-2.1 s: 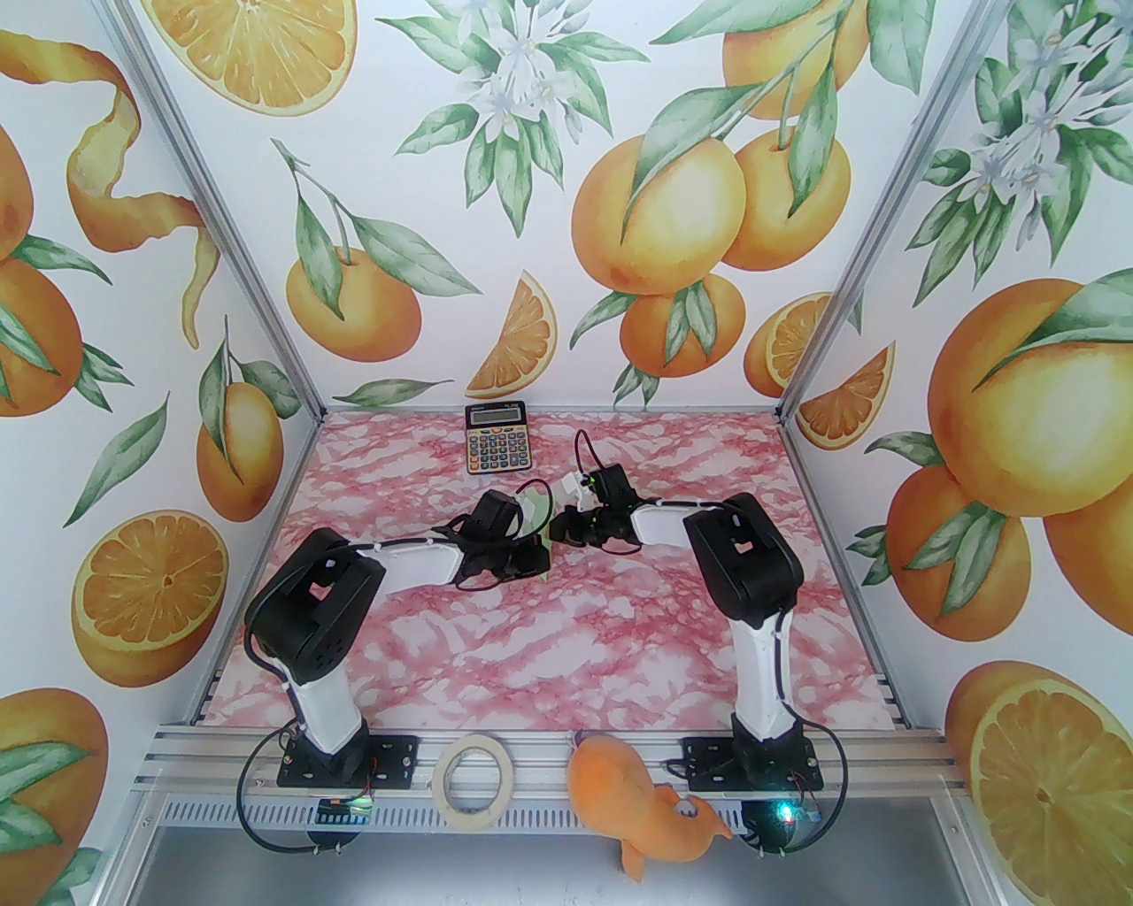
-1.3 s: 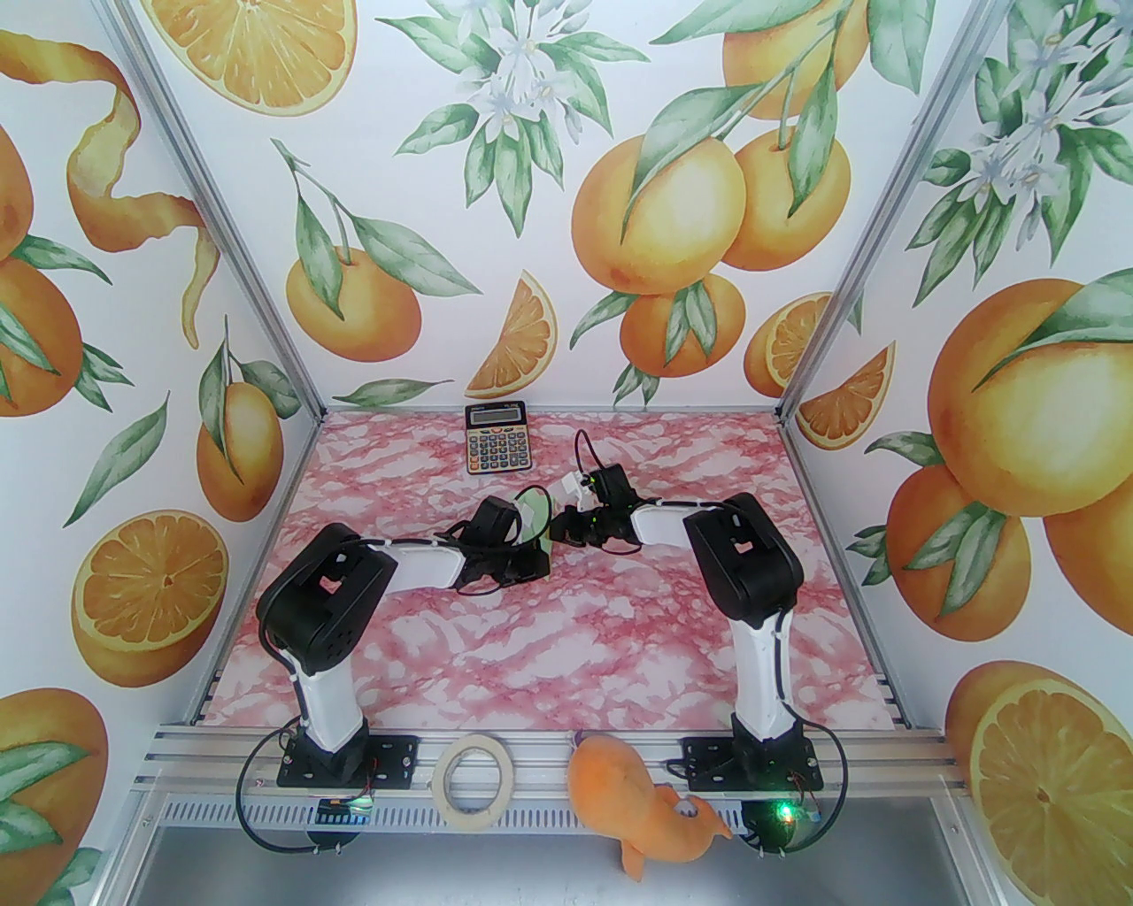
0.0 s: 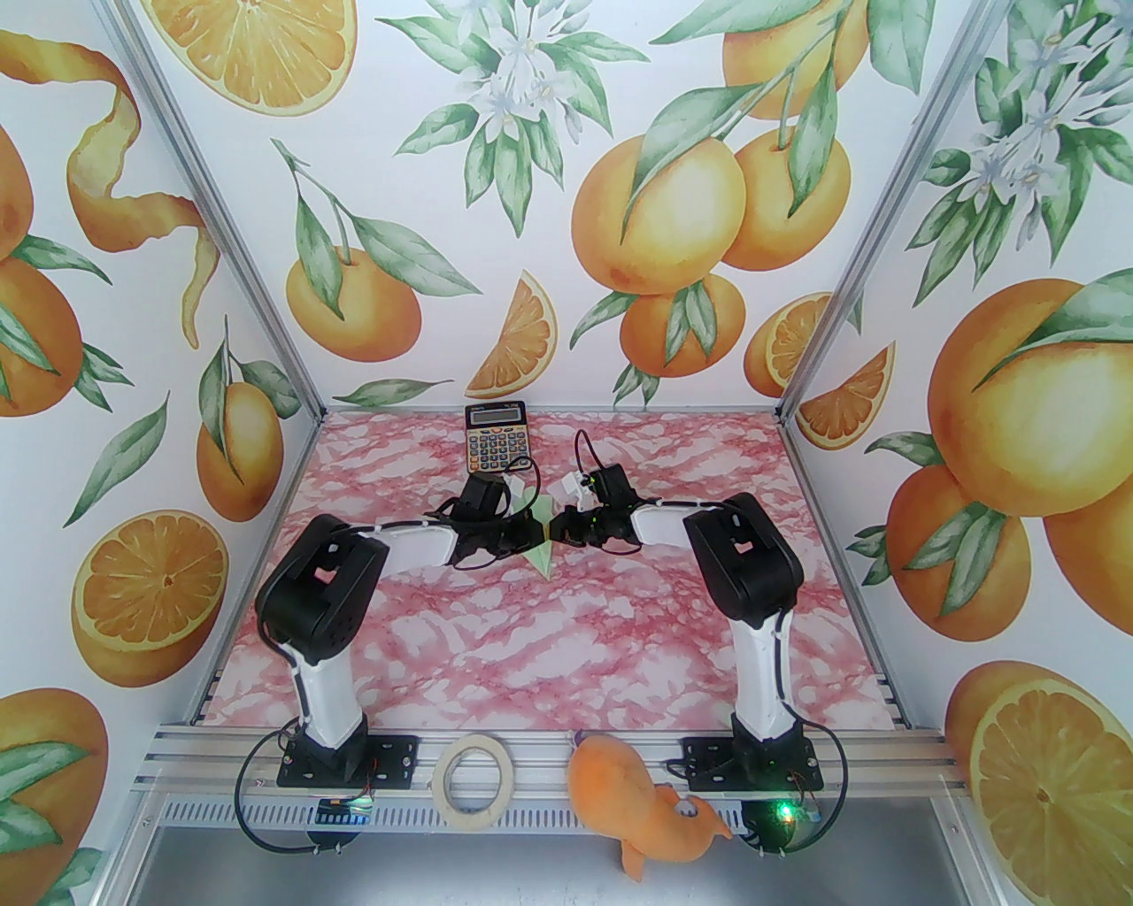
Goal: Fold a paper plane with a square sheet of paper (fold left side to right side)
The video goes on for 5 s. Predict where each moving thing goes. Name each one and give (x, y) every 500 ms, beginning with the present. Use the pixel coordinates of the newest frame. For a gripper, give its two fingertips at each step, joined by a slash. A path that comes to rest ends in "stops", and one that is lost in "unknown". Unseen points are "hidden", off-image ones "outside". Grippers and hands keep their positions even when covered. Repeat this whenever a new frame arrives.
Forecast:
left gripper: (542, 536)/(542, 540) (542, 547)/(542, 550) (540, 510)/(540, 513) (532, 524)/(532, 527) (528, 533)/(528, 536) stops

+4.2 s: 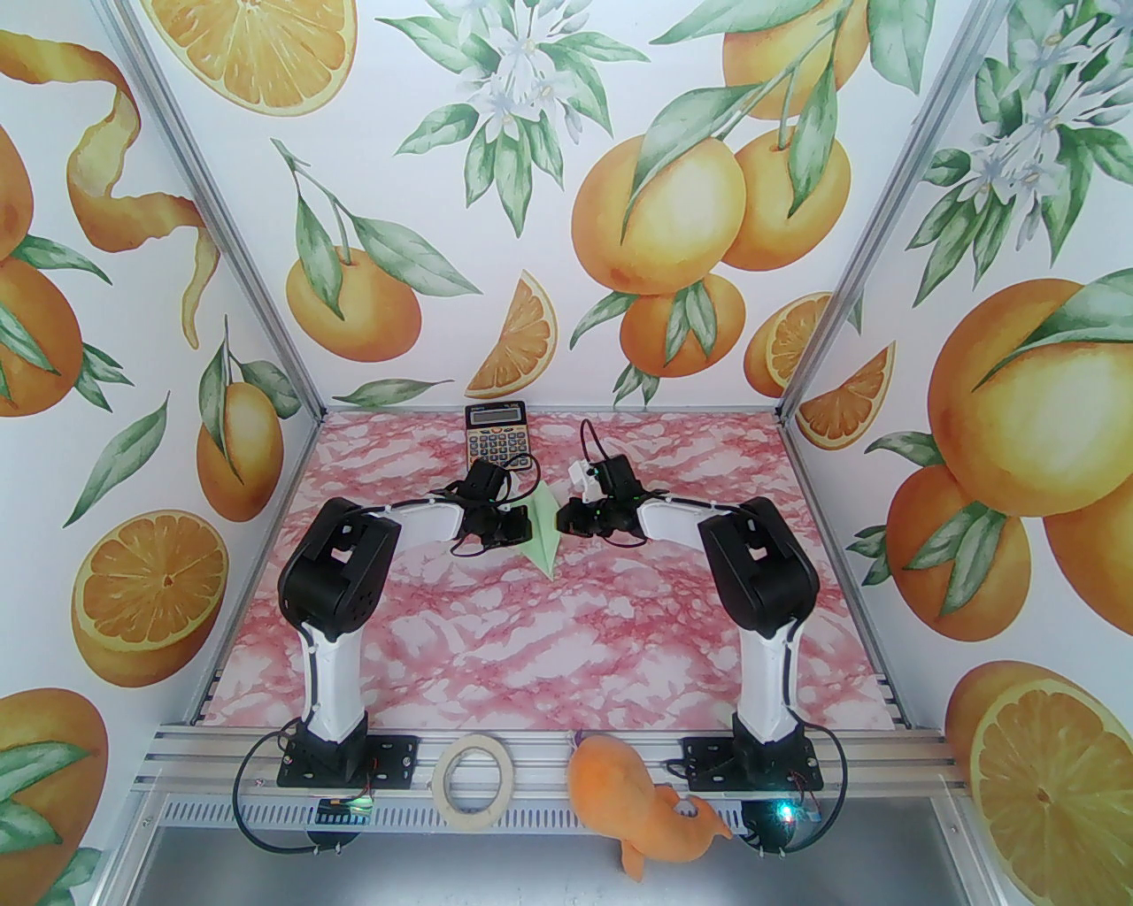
left gripper: (529, 533)/(529, 536) (531, 534)/(531, 538) (533, 534)/(533, 538) (533, 534)/(533, 538) (534, 532)/(534, 535) (541, 519)/(541, 523) stops
right gripper: (558, 524)/(558, 529) (552, 524)/(552, 529) (551, 526)/(551, 531) (551, 527)/(551, 531) (551, 527)/(551, 531) (551, 527)/(551, 533) (550, 527)/(550, 533) (549, 527)/(549, 533) (555, 526)/(555, 531) (547, 543)/(547, 548) (549, 554)/(549, 560)

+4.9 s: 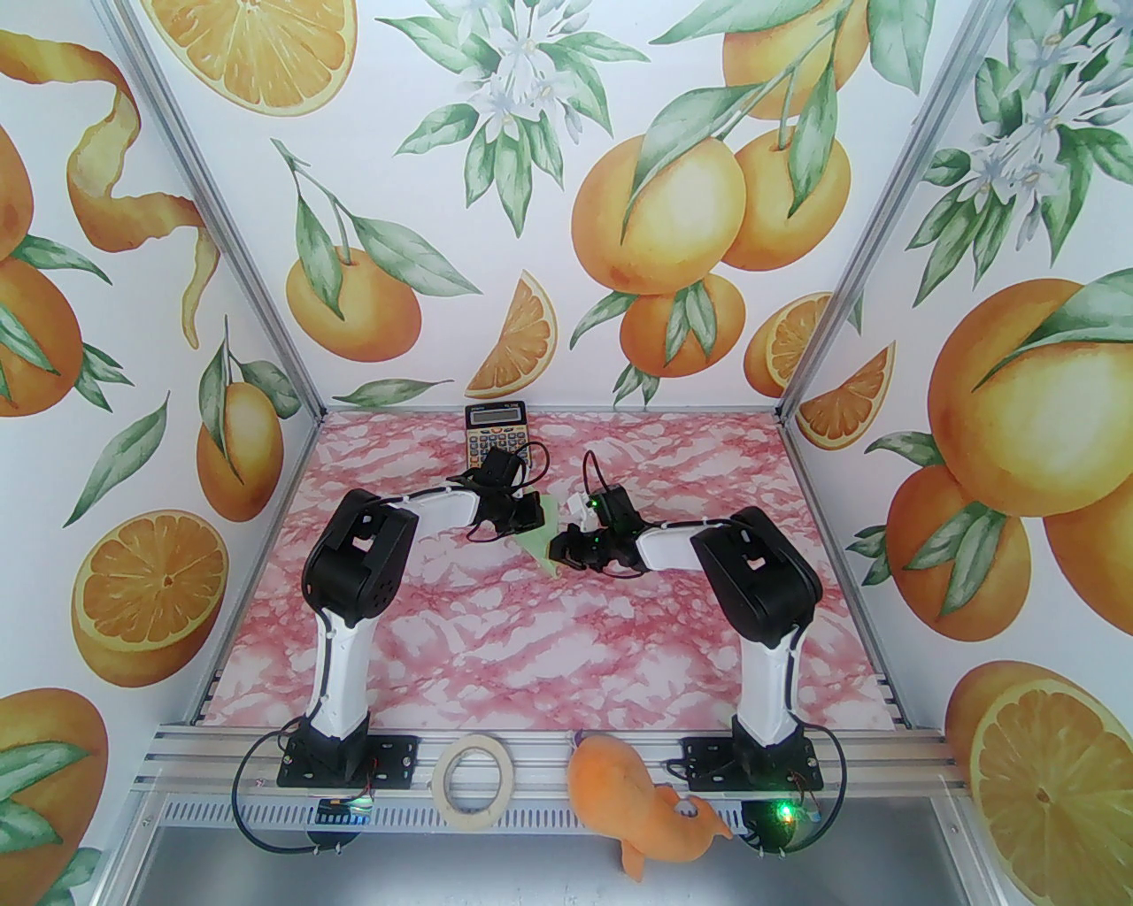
left gripper: (542, 520)/(542, 524) (539, 519)/(539, 522) (537, 509)/(537, 512) (533, 495)/(533, 499) (529, 492)/(529, 495) (524, 482)/(524, 485) (519, 491)/(516, 499) (508, 508)/(501, 523) (505, 520)/(495, 537) (503, 531)/(490, 550) (519, 533)/(504, 550)
right gripper: (551, 554)/(551, 559) (543, 557)/(543, 562) (542, 559)/(542, 563) (543, 561)/(543, 567) (549, 574)/(549, 580) (558, 586)/(558, 591) (546, 549)/(546, 554) (536, 534)/(536, 540) stops

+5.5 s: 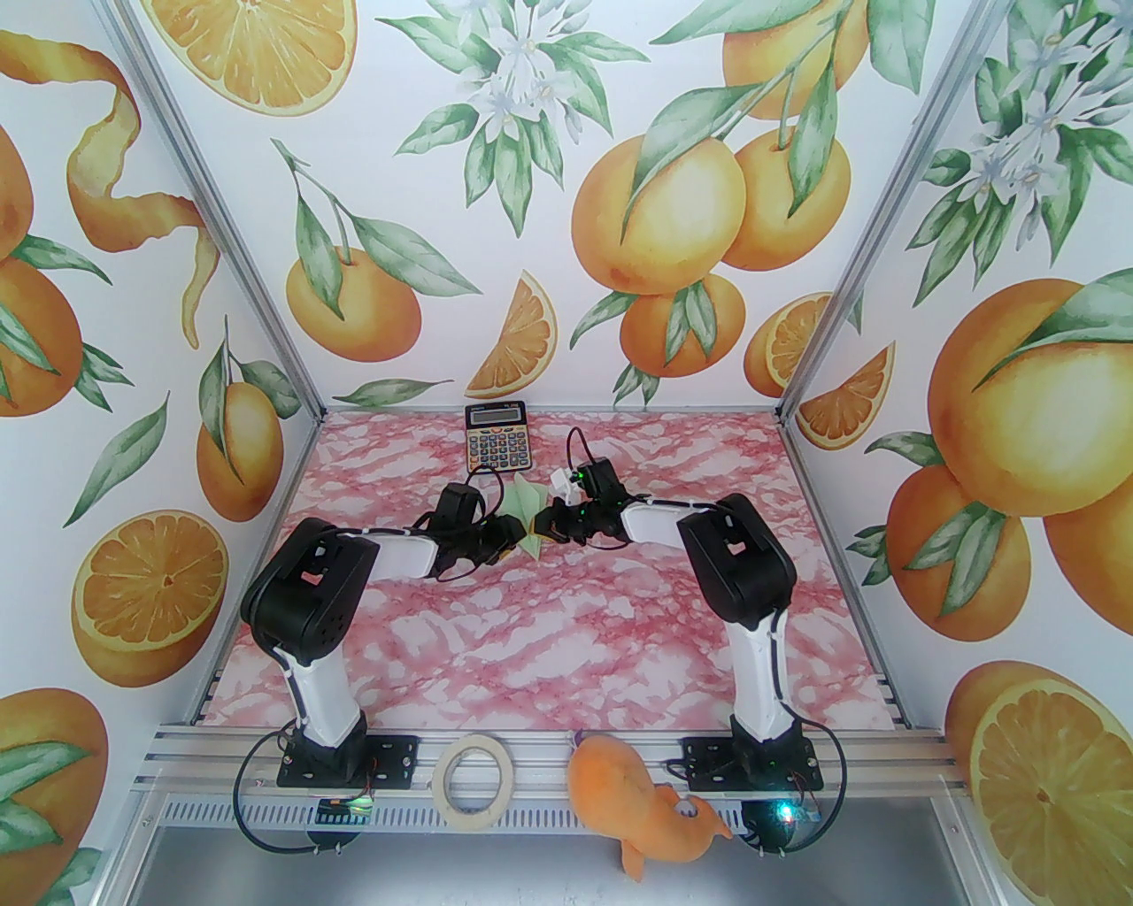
light green paper: (524, 511) (526, 514) (528, 518) (529, 517) (520, 498) (516, 488) (526, 518) (530, 534) (536, 541) (542, 549) (544, 550)
left gripper: (522, 531)/(510, 550) (526, 527)/(513, 547) (528, 526)/(518, 543) (526, 526)/(520, 537) (520, 513)/(516, 521) (524, 516)/(522, 522) (542, 552)/(540, 558) (546, 560)/(542, 568) (547, 552)/(543, 563) (549, 545)/(543, 558) (545, 554)/(540, 566)
right gripper: (535, 527)/(536, 534) (535, 530)/(536, 536) (535, 533)/(536, 540) (541, 526)/(549, 541) (566, 507)/(590, 535) (600, 500)/(633, 530) (618, 507)/(650, 536) (613, 515)/(645, 543) (593, 523)/(626, 551) (573, 531)/(606, 559) (563, 536)/(598, 563)

